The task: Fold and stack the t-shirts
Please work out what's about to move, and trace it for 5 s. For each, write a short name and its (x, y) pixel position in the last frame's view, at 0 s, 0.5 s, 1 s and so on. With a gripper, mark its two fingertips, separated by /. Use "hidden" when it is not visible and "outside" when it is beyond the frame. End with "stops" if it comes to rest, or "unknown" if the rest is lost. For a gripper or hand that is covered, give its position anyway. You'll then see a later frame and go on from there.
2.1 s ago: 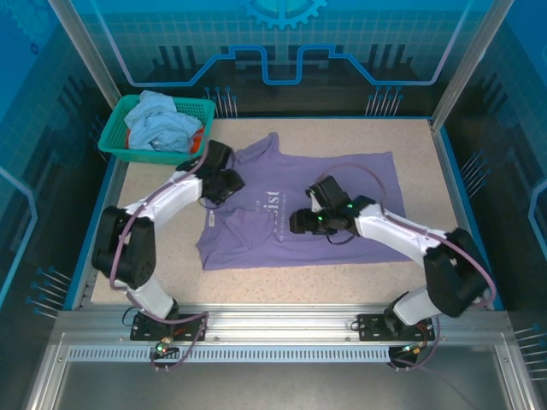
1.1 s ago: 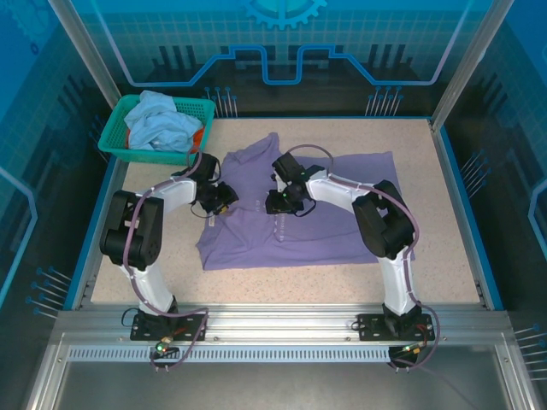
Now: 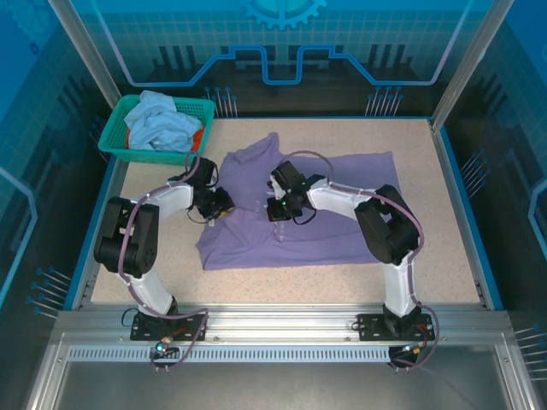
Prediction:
purple t-shirt: (301, 208) (301, 208) (301, 208) (301, 208) (301, 208) (301, 208) (301, 208) (302, 208) (302, 208) (300, 213) (296, 225)
robot's left gripper: (226, 211)/(231, 208) (217, 218)/(232, 203) (228, 223)/(239, 204) (229, 224)/(238, 210) (228, 219)/(232, 214) (241, 206)/(241, 206) (247, 200)/(250, 198) (229, 194)/(244, 188) (230, 229)/(240, 225) (217, 257)/(230, 251) (206, 264)/(216, 259)
robot's right gripper: (271, 218)/(271, 217) (252, 225)/(252, 225) (247, 237)/(248, 237) (244, 239)/(244, 239) (244, 239)/(245, 239) (254, 229)/(254, 228) (268, 223)/(268, 222) (285, 208)/(292, 209) (294, 218)/(306, 221) (288, 255)/(298, 256) (285, 272)/(301, 273)

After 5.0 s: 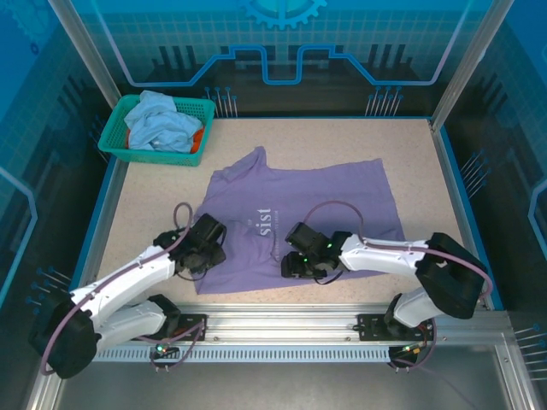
robot's left gripper: (209, 261)/(218, 256) (266, 240)/(267, 240) (265, 230)/(281, 228) (232, 157)/(248, 148) (226, 163)/(240, 159) (221, 165)/(235, 161) (226, 167)/(232, 165) (235, 161)/(235, 161) (238, 154)/(239, 154) stops
robot's right gripper: (286, 271)/(303, 272) (326, 230)/(340, 237) (346, 220)/(362, 232) (354, 172)/(370, 186) (349, 157)/(363, 170) (348, 157)/(362, 170) (349, 158)/(362, 171) (358, 152)/(372, 162) (377, 156)/(388, 162) (377, 158)/(386, 162) (377, 160)/(381, 162)

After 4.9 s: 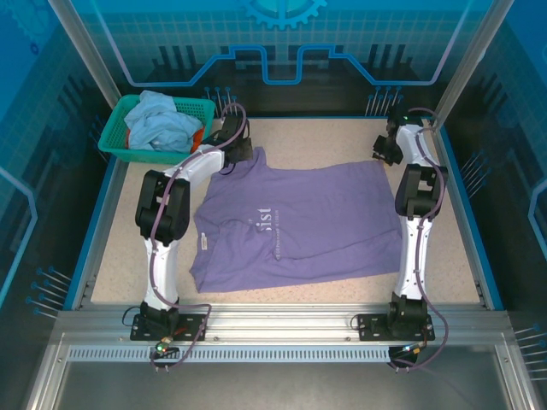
purple t-shirt: (296, 225) (296, 225) (296, 224) (298, 228) (300, 235) (301, 239) (301, 240) (301, 240) (307, 236) stops
robot's left gripper: (240, 151)/(241, 151) (240, 150)/(241, 150) (233, 147)/(233, 147) (223, 170)/(223, 170) (213, 197)/(214, 197) (213, 219)/(213, 219) (185, 224)/(199, 218) (222, 200)/(232, 197) (218, 205)/(225, 204) (217, 179)/(233, 176) (221, 222)/(232, 216)
robot's right gripper: (376, 160)/(382, 163) (378, 160)/(378, 160) (377, 160)/(378, 160) (386, 180)/(386, 180) (398, 187)/(398, 187) (397, 192)/(397, 193) (405, 199)/(411, 211) (355, 185)/(364, 192) (364, 192)/(371, 199) (356, 180)/(370, 194) (263, 191)/(274, 192)

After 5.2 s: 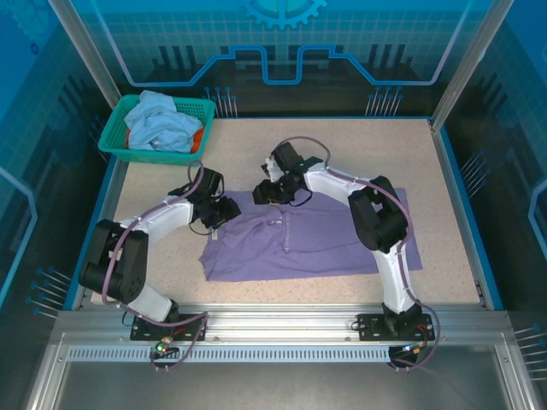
robot's left gripper: (226, 220)/(236, 214) (228, 221)/(237, 215) (228, 221)/(237, 214) (228, 220)/(237, 213) (228, 220)/(237, 213) (228, 220)/(237, 212) (228, 220)/(237, 212) (228, 220)/(237, 212) (228, 220)/(237, 212) (226, 214)/(237, 207) (248, 217)/(256, 214)
robot's right gripper: (255, 203)/(267, 203) (255, 212)/(263, 212) (261, 227)/(268, 226) (266, 204)/(277, 202) (263, 212)/(274, 210) (261, 211)/(269, 209) (264, 212)/(265, 212) (266, 218)/(267, 218) (276, 241)/(279, 238) (282, 239)/(293, 233) (275, 226)/(277, 226)

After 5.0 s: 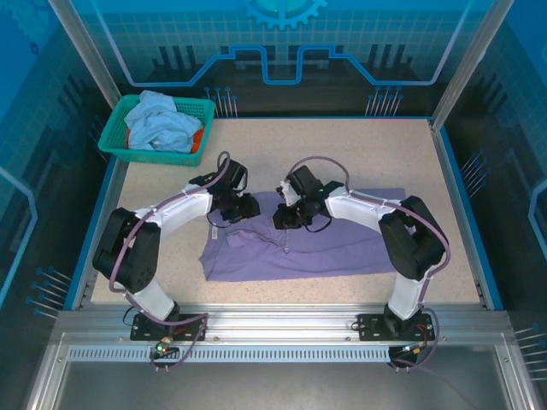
robot's left gripper: (248, 217)/(256, 214) (237, 255)/(246, 252) (245, 222)/(253, 219) (237, 249)/(244, 247) (237, 256)/(245, 254) (247, 232)/(252, 229) (240, 249)/(248, 247) (218, 221)/(231, 215) (224, 196)/(225, 195) (203, 194)/(208, 192) (233, 190)/(243, 187)
robot's right gripper: (275, 226)/(277, 226) (275, 243)/(277, 243) (273, 236)/(276, 236) (272, 240)/(275, 241) (279, 242)/(288, 243) (273, 238)/(278, 238) (271, 240)/(278, 242) (301, 206)/(310, 211) (348, 196)/(352, 200) (360, 191)/(366, 200) (342, 202)/(352, 211)

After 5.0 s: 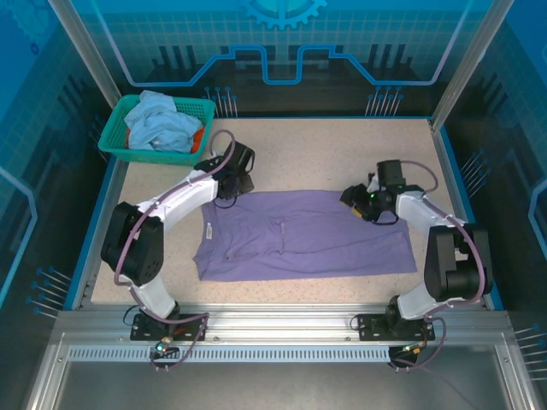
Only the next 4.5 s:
purple t-shirt: (305, 235) (313, 226) (320, 217) (321, 215) (322, 215) (337, 204) (344, 200) (333, 201) (313, 211) (305, 216)
robot's left gripper: (233, 189)/(243, 185) (241, 198)/(250, 194) (283, 156)/(293, 152) (259, 154)/(272, 149) (236, 208)/(246, 202) (257, 172)/(268, 169) (268, 155)/(285, 149) (244, 161)/(264, 151) (221, 193)/(240, 181) (223, 183)/(238, 171)
robot's right gripper: (342, 201)/(353, 210) (344, 229)/(356, 237) (345, 219)/(357, 226) (313, 222)/(324, 224) (311, 237)/(322, 239) (328, 245)/(339, 248) (336, 249)/(347, 253) (326, 258)/(338, 262) (268, 266)/(281, 269) (236, 246)/(251, 249)

